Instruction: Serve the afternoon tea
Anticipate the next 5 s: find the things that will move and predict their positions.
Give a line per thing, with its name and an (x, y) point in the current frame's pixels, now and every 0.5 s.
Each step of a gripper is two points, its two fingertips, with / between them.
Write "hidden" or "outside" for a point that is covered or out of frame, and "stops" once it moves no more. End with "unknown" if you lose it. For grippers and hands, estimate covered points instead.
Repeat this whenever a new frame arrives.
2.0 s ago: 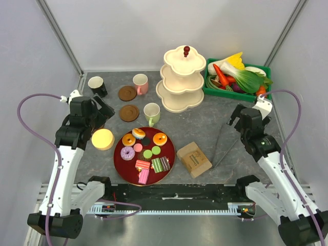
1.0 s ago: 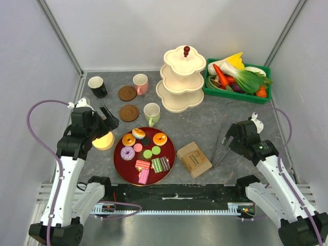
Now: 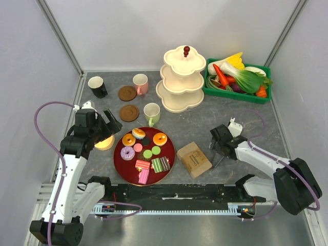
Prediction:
metal tongs: (223, 147) (223, 147) (222, 143) (217, 130) (208, 136) (196, 149) (179, 170) (173, 170) (166, 161) (165, 157) (167, 158)
robot's right gripper: (214, 147)/(230, 154) (216, 145)/(229, 150) (219, 142)/(229, 146) (206, 127)/(217, 129) (202, 136)/(215, 136) (187, 151)/(199, 147) (175, 178)/(185, 170) (169, 177)/(179, 169) (164, 166)/(174, 160) (152, 154)/(162, 147) (166, 160)/(176, 153)

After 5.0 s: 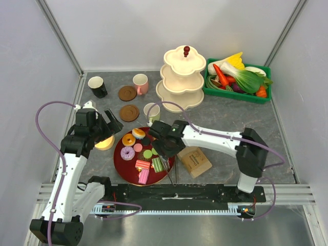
metal tongs: (167, 158) (167, 159) (167, 159) (166, 158) (167, 154) (166, 149) (160, 146) (155, 144) (153, 144) (154, 143) (159, 124)
blue iced donut: (138, 133) (138, 133) (138, 133) (138, 133) (138, 131) (137, 130) (137, 130) (137, 130) hidden hidden (141, 106)
robot's right gripper: (165, 160)/(176, 152) (162, 173)/(175, 167) (165, 171)/(179, 167) (166, 169)/(178, 166) (169, 165)/(178, 163) (168, 155)/(176, 153) (166, 155)/(174, 150) (156, 152)/(164, 145) (154, 150)/(160, 142) (155, 146)/(159, 142) (160, 135)/(165, 131)

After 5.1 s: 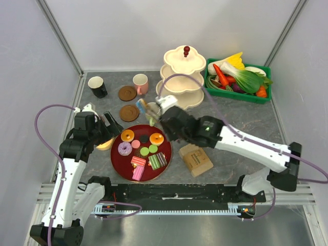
metal tongs: (160, 120) (193, 118) (187, 116) (180, 112) (181, 112) (192, 115) (196, 121) (170, 136) (151, 155) (147, 155) (144, 155)
blue iced donut: (141, 106) (182, 105) (176, 102) (170, 99) (171, 100) (174, 100) stops
robot's right gripper: (165, 131)/(170, 128) (194, 131)/(198, 130) (184, 125)/(188, 126) (177, 121)/(181, 123) (178, 119)/(184, 122) (187, 119)/(194, 122) (197, 132)/(205, 133) (174, 150)/(181, 144) (156, 163)/(161, 153) (153, 160)/(157, 150) (150, 161)/(155, 151)

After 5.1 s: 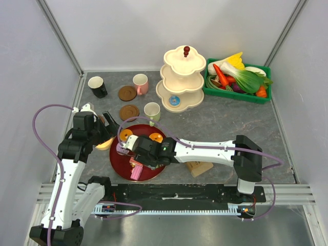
metal tongs: (143, 155) (143, 155) (143, 154) (151, 146) (169, 131) (189, 118) (194, 113) (193, 110) (195, 111) (193, 119) (180, 129)
purple sprinkled donut: (122, 149) (122, 148) (122, 147) (130, 135) (139, 121) hidden hidden hidden hidden (189, 96) (189, 96)
robot's right gripper: (150, 162)/(154, 152) (150, 164)/(154, 154) (148, 161)/(152, 152) (151, 155)/(155, 148) (175, 139)/(181, 134) (193, 127)/(200, 124) (195, 122)/(202, 120) (193, 119)/(200, 116) (193, 117)/(202, 114) (198, 128)/(207, 125) (172, 143)/(180, 135)

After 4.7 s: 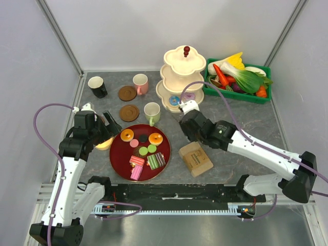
metal tongs: (190, 125) (173, 132) (156, 139) (141, 145) (141, 145) (153, 133) (173, 121) (184, 119) (179, 116) (171, 108) (168, 103)
orange donut: (127, 135) (127, 135) (126, 135) (126, 135) hidden hidden (160, 102) (173, 103) (170, 103) hidden hidden
robot's right gripper: (187, 133)/(197, 128) (159, 150)/(167, 141) (147, 153)/(153, 143) (146, 153)/(152, 144) (146, 151)/(151, 144) (154, 139)/(160, 132) (180, 126)/(188, 122) (186, 129)/(194, 126) (179, 124)/(186, 121) (171, 116)/(178, 112) (169, 109)/(176, 106)

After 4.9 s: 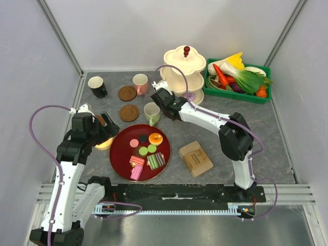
metal tongs: (168, 104) (169, 101) (171, 102) (176, 110) (175, 127) (174, 144) (173, 148) (170, 145) (169, 142) (171, 128) (187, 116)
orange glazed donut: (155, 139) (155, 139) (155, 139) (155, 139) (155, 139) (155, 139) (155, 139) (156, 138) (157, 135) (155, 117) (171, 100)
robot's right gripper: (169, 110)/(176, 107) (169, 107)/(177, 104) (170, 109)/(178, 105) (177, 116)/(185, 113) (184, 121)/(193, 117) (178, 153)/(185, 147) (175, 157)/(183, 151) (170, 153)/(179, 146) (171, 149)/(178, 144) (174, 146)/(180, 142) (185, 113)/(192, 111)

